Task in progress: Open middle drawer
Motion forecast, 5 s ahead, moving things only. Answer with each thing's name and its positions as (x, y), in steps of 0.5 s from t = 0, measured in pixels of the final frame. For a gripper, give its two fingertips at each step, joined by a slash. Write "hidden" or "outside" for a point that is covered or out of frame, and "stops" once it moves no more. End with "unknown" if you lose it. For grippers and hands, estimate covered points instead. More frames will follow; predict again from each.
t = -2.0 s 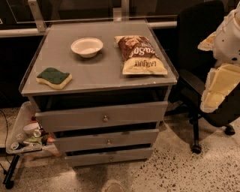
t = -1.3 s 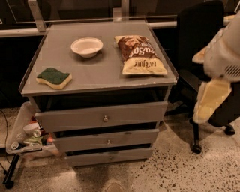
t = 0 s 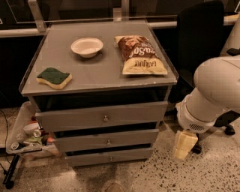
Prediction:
robot gripper: (176, 106)/(178, 158) (159, 121)/(160, 168) (143, 136)/(141, 178) (139, 139)/(136, 178) (135, 141)/(130, 178) (135, 138)/(130, 172) (135, 134)/(129, 166) (136, 130)/(130, 162) (137, 129)/(130, 159) (138, 128)/(131, 157) (137, 128)/(130, 156)

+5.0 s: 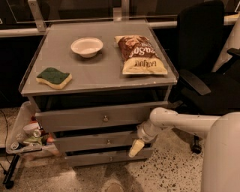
gray wooden drawer: (106, 138) (106, 138) (106, 138) (106, 139) (106, 140) (106, 141) (106, 142) (106, 144) (106, 145) (106, 147) (106, 149)
robot gripper: (137, 128)/(130, 156) (136, 130)/(130, 153) (135, 132)/(130, 151) (134, 134)/(131, 147) (134, 136)/(133, 143) (134, 137)/(133, 144) (135, 138)/(134, 144) (135, 140)/(134, 148) (136, 142)/(135, 150) (138, 148)/(136, 156) (139, 151)/(138, 160)

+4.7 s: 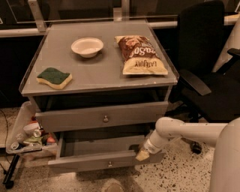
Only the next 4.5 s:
gray wooden drawer: (106, 148) (106, 150) (106, 151) (106, 152) (106, 154) stops
robot gripper: (139, 150)/(137, 159) (140, 152)/(138, 160) (140, 153)/(138, 162) (140, 155)/(138, 165) (141, 159)/(139, 169) (141, 160)/(139, 169) (141, 160)/(139, 170) (141, 161)/(139, 170) stops

